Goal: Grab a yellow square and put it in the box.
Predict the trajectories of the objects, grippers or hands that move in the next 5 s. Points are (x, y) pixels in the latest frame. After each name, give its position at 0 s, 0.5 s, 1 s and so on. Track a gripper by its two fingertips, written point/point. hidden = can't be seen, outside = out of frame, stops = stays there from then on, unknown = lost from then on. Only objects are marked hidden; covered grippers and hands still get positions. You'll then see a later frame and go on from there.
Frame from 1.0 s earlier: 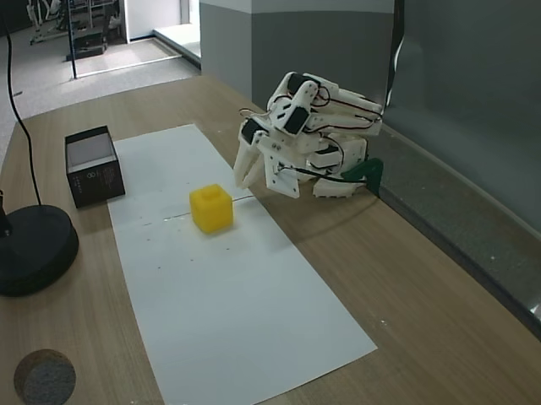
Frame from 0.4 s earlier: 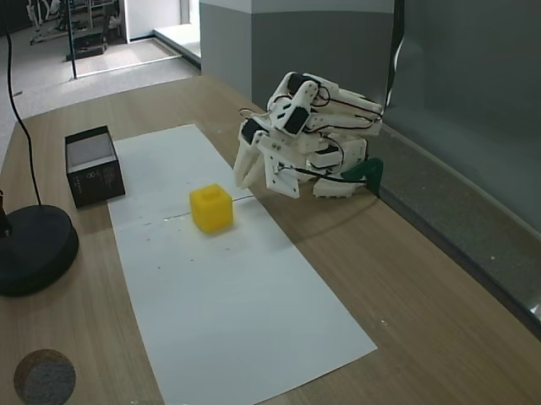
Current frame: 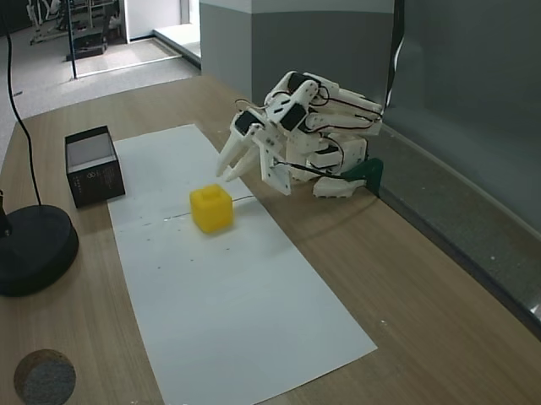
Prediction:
yellow cube block: (211, 208) (211, 208) (211, 208) (211, 208) (187, 165) (123, 59) (86, 109) (93, 147) (85, 159) stops
gripper: (227, 182)/(224, 180) (221, 123)/(193, 91) (242, 177)/(201, 190) (232, 195)/(193, 210) (212, 194)/(194, 198) (129, 63)/(117, 51) (93, 104)/(81, 95) (102, 144)/(89, 137) (101, 104)/(86, 92) (122, 44)/(120, 43) (205, 43)/(204, 41)

